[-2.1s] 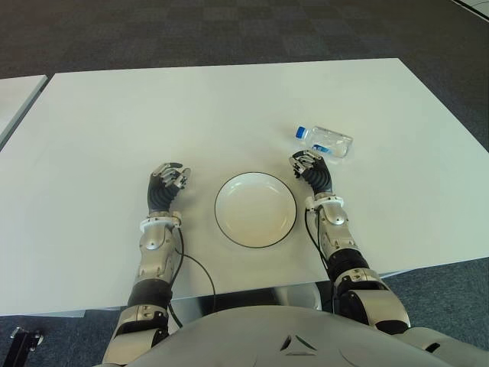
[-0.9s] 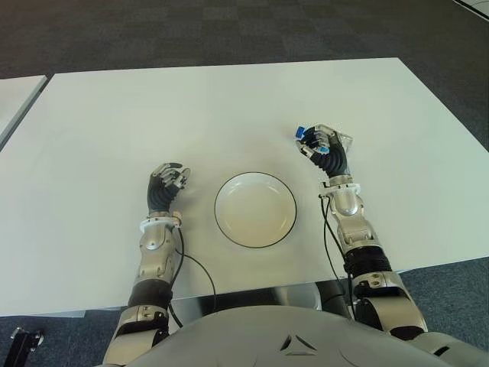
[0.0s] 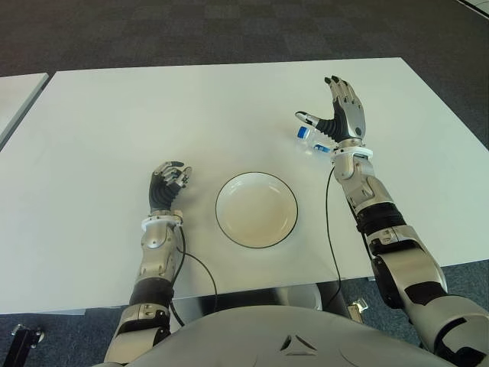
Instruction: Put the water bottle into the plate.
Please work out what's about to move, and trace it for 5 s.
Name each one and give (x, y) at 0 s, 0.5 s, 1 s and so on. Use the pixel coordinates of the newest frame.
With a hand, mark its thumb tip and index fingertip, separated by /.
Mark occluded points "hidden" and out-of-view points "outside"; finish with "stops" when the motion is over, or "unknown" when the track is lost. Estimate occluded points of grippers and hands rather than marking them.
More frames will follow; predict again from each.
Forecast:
right robot hand: (296, 115)/(326, 79) (300, 112)/(327, 89) (300, 124)/(327, 102) (301, 136)/(327, 116) (301, 148)/(326, 129) (303, 151)/(328, 130) (306, 155)/(331, 132) (306, 155)/(334, 137) (307, 152)/(335, 137) (307, 147)/(335, 137) (307, 139)/(331, 135)

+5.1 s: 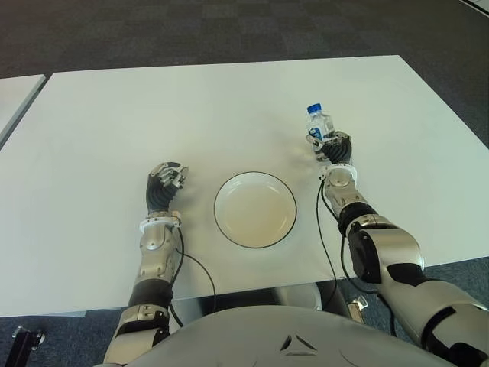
clear water bottle with blue cap: (322, 133) (312, 104) (289, 116) (267, 144) (245, 174) (248, 186) (250, 198) (249, 203) (249, 208) stops
right robot hand: (307, 138)/(330, 135) (296, 116)/(324, 101) (273, 134)/(299, 104) (260, 166)/(272, 128) (249, 199)/(245, 154) (253, 207)/(248, 166) (256, 216)/(250, 178) (256, 221)/(249, 184) (258, 227)/(243, 189) (259, 230)/(235, 186) (251, 227)/(230, 178)

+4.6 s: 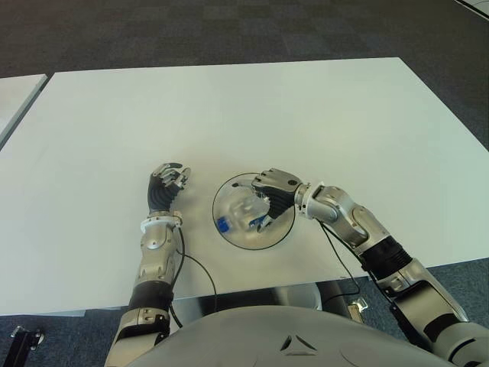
clear water bottle with blue cap: (249, 210) (248, 210) (248, 210) (249, 204) (250, 200) stops
right robot hand: (259, 231)/(233, 185) (249, 226)/(229, 176) (238, 220)/(225, 167) (235, 222)/(219, 172) (233, 223)/(217, 174) (232, 223)/(217, 173) (232, 218)/(221, 167) (238, 199)/(242, 144) (259, 173)/(283, 113) (284, 154)/(321, 111) (297, 148)/(330, 124)

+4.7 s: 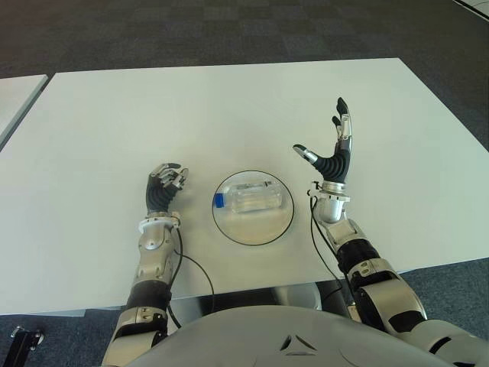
right robot hand: (294, 148)/(334, 118) (298, 149)/(327, 129) (302, 150)/(319, 140) (304, 150)/(315, 143) (305, 150)/(311, 145) (304, 152)/(309, 149) (301, 153)/(304, 150) (296, 155)/(299, 152) (294, 156)/(297, 153) (292, 157)/(295, 154) (288, 159)/(290, 155)

